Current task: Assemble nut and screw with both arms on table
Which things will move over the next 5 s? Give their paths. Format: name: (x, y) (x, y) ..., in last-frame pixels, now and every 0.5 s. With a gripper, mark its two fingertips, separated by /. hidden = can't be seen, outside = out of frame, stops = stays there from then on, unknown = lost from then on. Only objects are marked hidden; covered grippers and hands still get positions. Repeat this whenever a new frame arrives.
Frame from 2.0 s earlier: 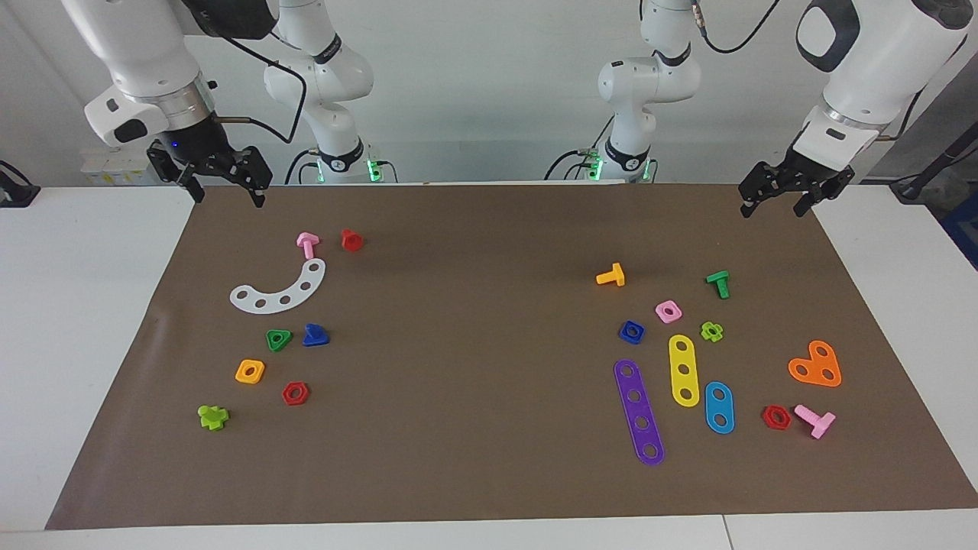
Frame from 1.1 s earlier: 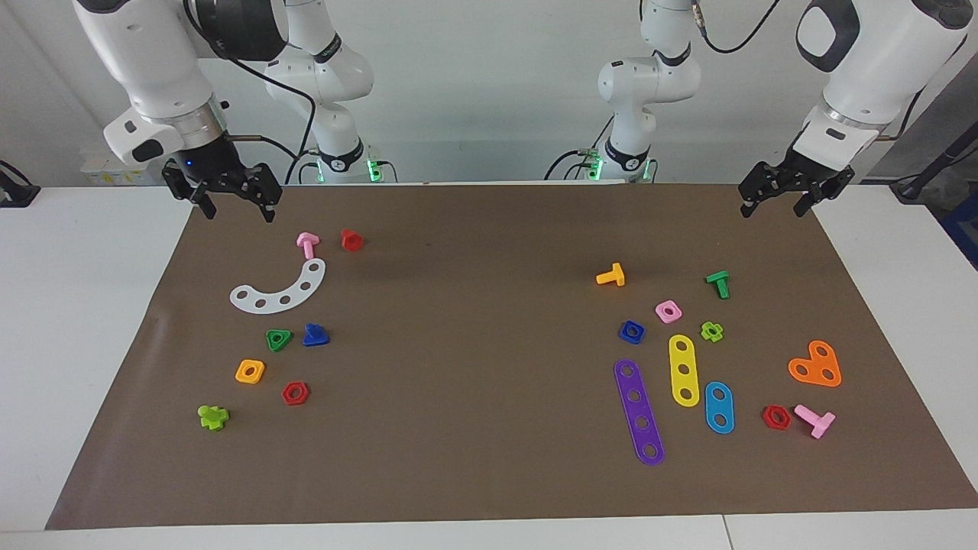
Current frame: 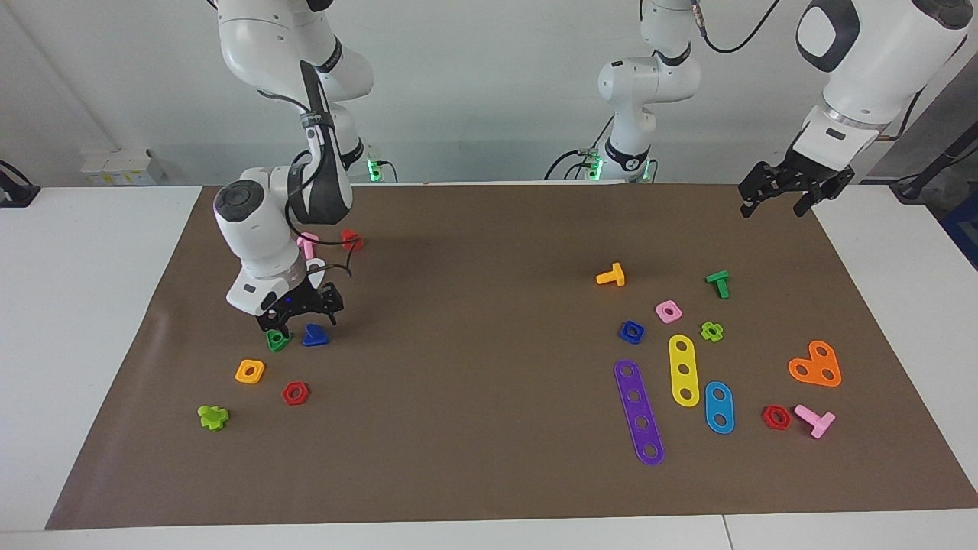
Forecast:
blue triangular-head screw: (315, 336) (315, 336) (315, 336) (314, 337) (348, 327) (434, 313) (489, 315) (498, 321) stops
robot's right gripper: (288, 334)/(331, 323) (298, 338)/(321, 331) (302, 339)/(321, 334) (308, 339)/(316, 336) (328, 330)/(337, 329) (437, 312)/(447, 312) (485, 316)/(494, 317) (493, 320)/(508, 321) (442, 317)/(486, 324) (325, 297)/(374, 305) (241, 243)/(291, 251)

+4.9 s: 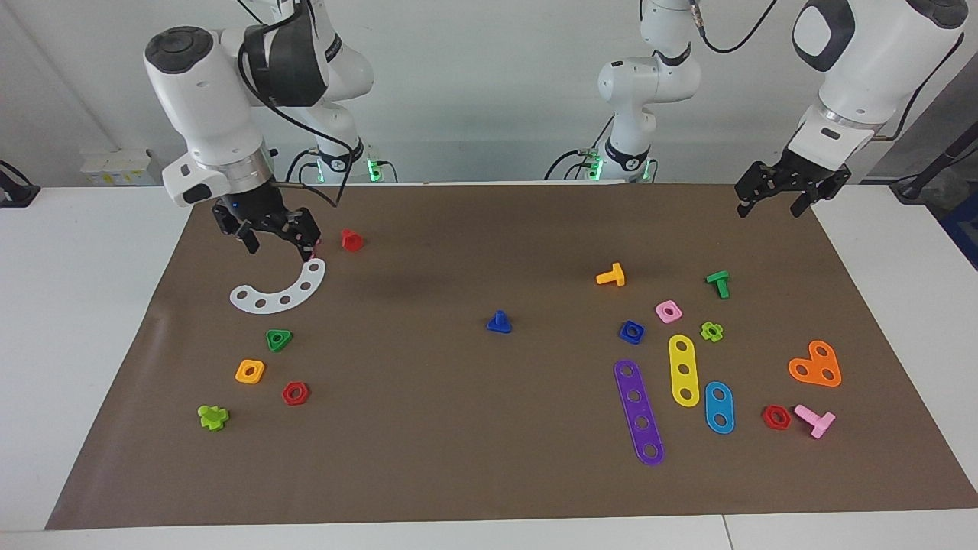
robot's left gripper: (746, 212)/(796, 211) (721, 233)/(772, 234) (651, 301)/(696, 308) (635, 340)/(674, 353) (627, 337)/(663, 352) (612, 331)/(645, 348) (612, 323)/(643, 341) (613, 319)/(641, 336) stops
robot's right gripper: (257, 251)/(307, 259) (210, 220)/(264, 224) (211, 211)/(266, 215) (207, 213)/(262, 217) (204, 212)/(259, 217) (205, 207)/(261, 211) stops

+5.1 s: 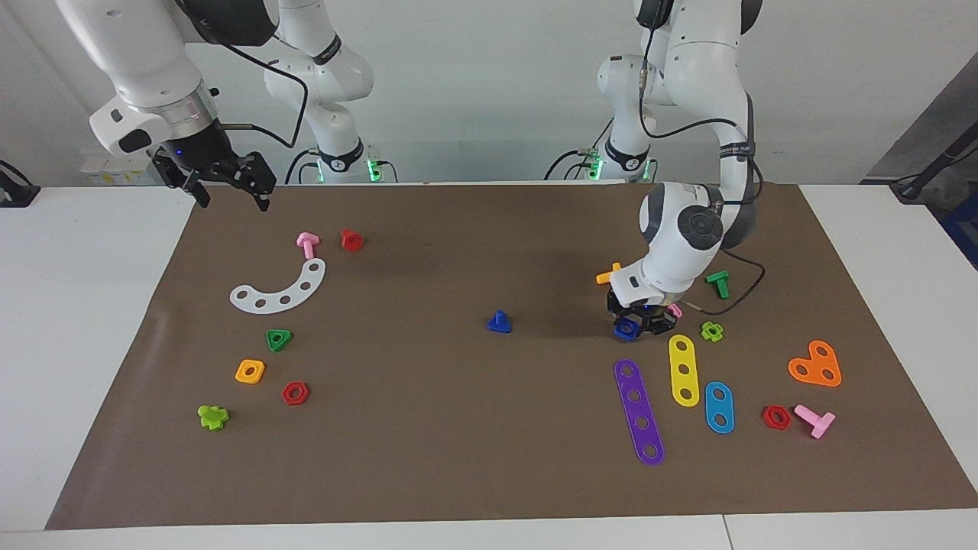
blue square nut: (627, 328) (599, 325) (550, 315) (517, 307) (501, 307) stops
robot's left gripper: (618, 323)/(637, 333) (589, 321)/(609, 327) (539, 312)/(561, 316) (504, 303)/(526, 305) (489, 305)/(510, 307) stops

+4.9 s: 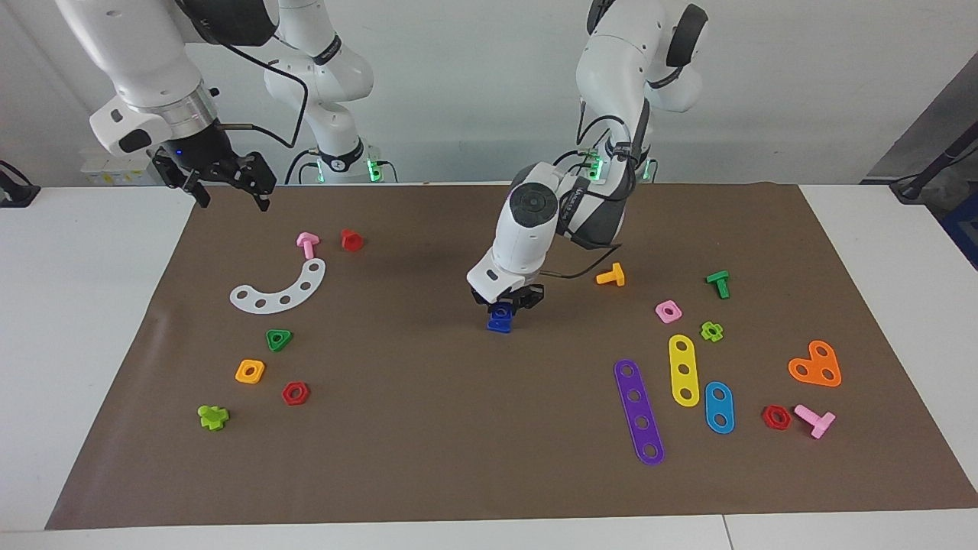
robot's left gripper: (490, 310)/(511, 312) (487, 310)/(513, 313) (486, 311)/(514, 313) (485, 311)/(509, 313) (487, 313)/(508, 315) (487, 314)/(507, 316) (488, 317)/(508, 319) (480, 315)/(516, 318) (479, 312)/(521, 316) (564, 306)/(611, 307) (673, 258)/(723, 259)

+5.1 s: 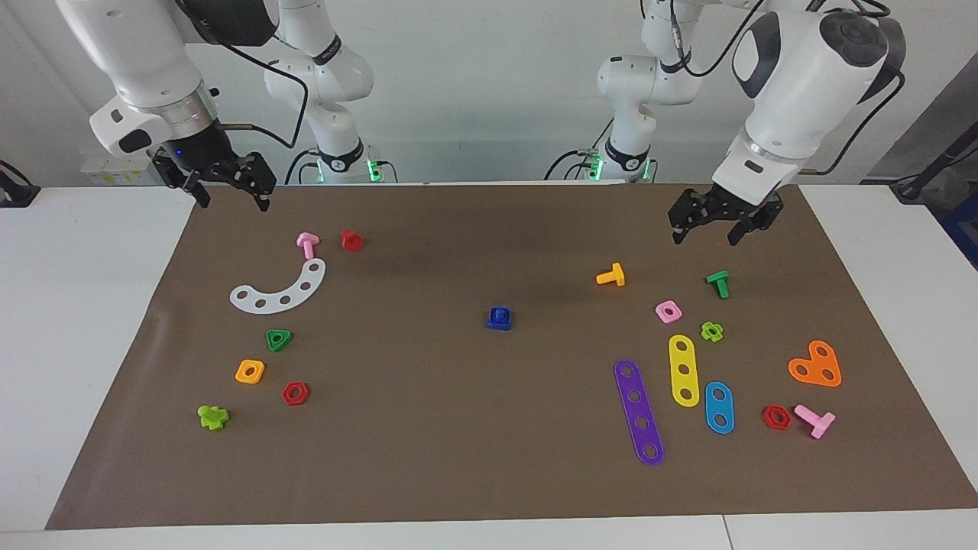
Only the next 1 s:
robot's left gripper: (680, 239)/(731, 240) (681, 213)/(733, 214) (686, 211)/(737, 208)

